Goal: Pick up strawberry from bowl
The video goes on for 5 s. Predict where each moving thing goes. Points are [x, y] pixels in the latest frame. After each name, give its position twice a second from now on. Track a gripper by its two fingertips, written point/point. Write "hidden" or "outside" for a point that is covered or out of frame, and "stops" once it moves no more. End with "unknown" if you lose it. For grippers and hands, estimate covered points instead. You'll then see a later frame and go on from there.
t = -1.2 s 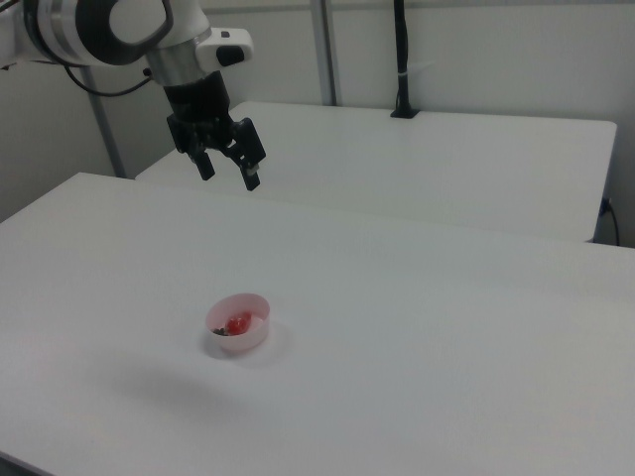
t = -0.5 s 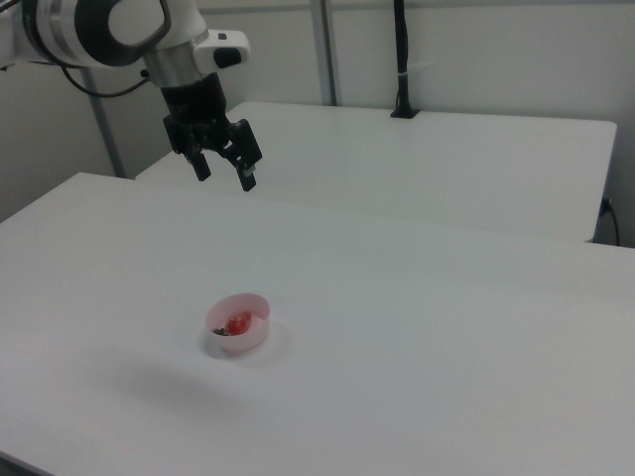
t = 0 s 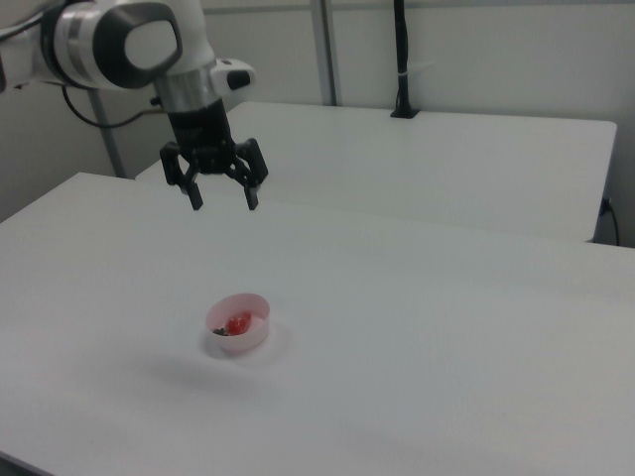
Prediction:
red strawberry with green leaves: [234, 324] [234, 324] [234, 324] [234, 324] [234, 326] [230, 322] [216, 302] [203, 282] [177, 283] [191, 284] [218, 283]
gripper: [253, 206]/[202, 207] [258, 256]/[208, 258] [253, 298]/[213, 298] [256, 312]/[219, 312] [256, 322]/[223, 322] [248, 325]/[228, 325] [248, 316]/[228, 317] [226, 279]/[206, 281] [192, 275]/[172, 276] [176, 300]/[157, 300] [195, 283]/[175, 283]

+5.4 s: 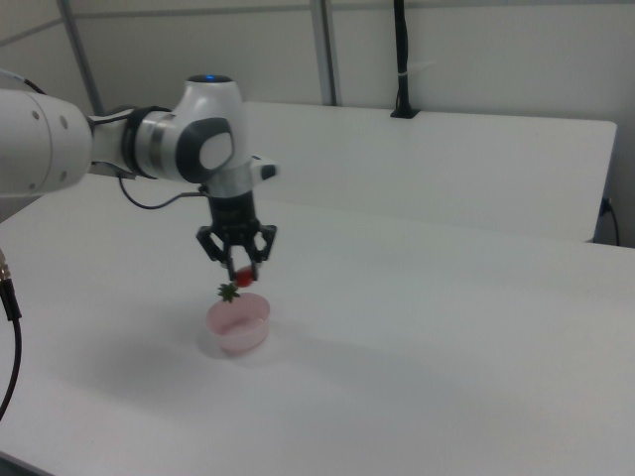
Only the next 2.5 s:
red strawberry with green leaves: [239, 282] [299, 313] [311, 321] [324, 329] [332, 334] [332, 334]
gripper: [254, 278]/[233, 278] [317, 310]/[295, 311] [345, 325]/[330, 325] [358, 298]/[310, 296] [309, 231]/[259, 223] [241, 191]/[200, 176]

